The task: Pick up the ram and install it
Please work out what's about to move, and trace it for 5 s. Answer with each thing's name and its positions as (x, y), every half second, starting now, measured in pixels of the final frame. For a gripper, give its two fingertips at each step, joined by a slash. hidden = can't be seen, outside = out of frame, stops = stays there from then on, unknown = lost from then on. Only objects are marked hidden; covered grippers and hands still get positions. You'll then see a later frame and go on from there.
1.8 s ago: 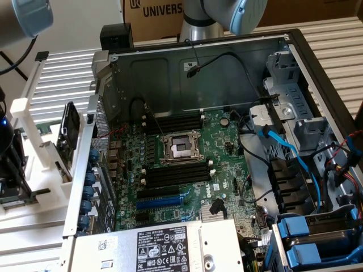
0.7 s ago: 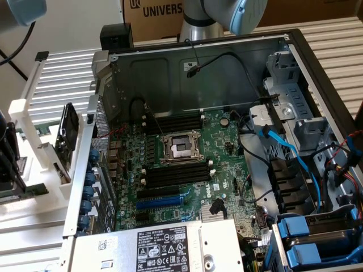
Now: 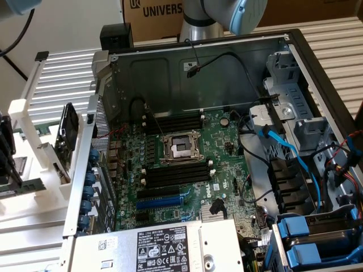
green RAM stick: (8, 189) (5, 177) (2, 166) (1, 151) (1, 135) (1, 120) (2, 107) (3, 99) (6, 96) (13, 95) (26, 92)
black two-finger gripper: (15, 189)/(16, 185) (8, 177)/(9, 174) (2, 167)/(2, 163) outside outside outside outside outside (5, 94)/(6, 91) (16, 93)/(17, 90) (31, 90)/(32, 86)

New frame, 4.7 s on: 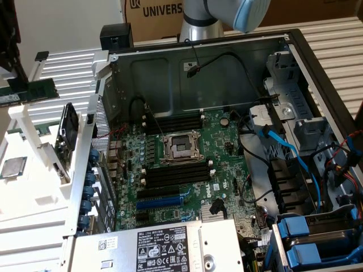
green RAM stick: (16, 94) (33, 90) (50, 86) (67, 82) (84, 79) (98, 76) (109, 74) (119, 73) (130, 71) (140, 69) (147, 69)
black two-finger gripper: (20, 92)/(21, 89) (38, 88)/(39, 85) (57, 84)/(58, 81) (75, 80)/(76, 77) (94, 75)/(94, 72) (108, 73)/(109, 70) (120, 71)/(120, 68) (129, 70)/(130, 67) (141, 68)/(142, 65) (151, 66)/(151, 64) (158, 66)/(158, 64)

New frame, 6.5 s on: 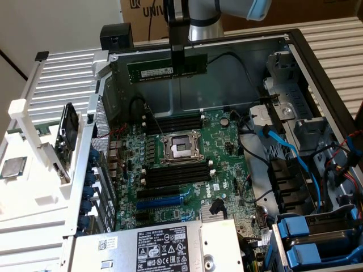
green RAM stick: (167, 69) (176, 74) (176, 75) (176, 76) (175, 76) (175, 81) (174, 85) (173, 89) (172, 94) (173, 98) (173, 101)
black two-finger gripper: (179, 67)/(179, 64) (187, 72)/(187, 69) (187, 73)/(187, 70) (187, 74)/(187, 71) (186, 75)/(186, 72) (185, 79)/(185, 76) (184, 83)/(184, 81) (183, 88)/(183, 85) (183, 92)/(183, 89) (183, 96)/(183, 93) (183, 100)/(183, 97)

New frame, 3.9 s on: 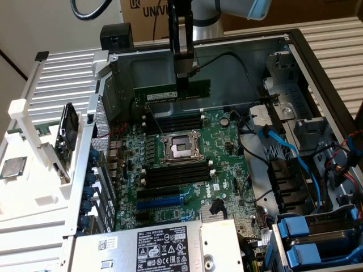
green RAM stick: (172, 93) (173, 97) (173, 101) (173, 105) (173, 109) (173, 113) (174, 117) (175, 121) (176, 125) (177, 129) (178, 136)
black two-finger gripper: (183, 91)/(183, 88) (183, 95)/(183, 92) (183, 99)/(183, 96) (183, 103)/(183, 100) (183, 107)/(183, 104) (183, 111)/(183, 108) (183, 116)/(183, 113) (184, 120)/(184, 117) (186, 124)/(186, 121) (187, 128)/(187, 125) (188, 135)/(188, 132)

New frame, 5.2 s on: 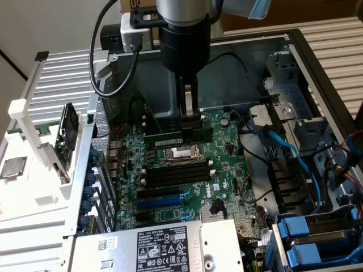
green RAM stick: (178, 139) (178, 146) (178, 152) (178, 156) (178, 160) (178, 162) (178, 163) (178, 164) stops
black two-finger gripper: (188, 138)/(188, 135) (187, 145)/(187, 142) (186, 151)/(186, 148) (187, 155)/(187, 152) (187, 159)/(187, 156) (187, 161)/(187, 158) (188, 162)/(188, 159) (188, 163)/(188, 160) stops

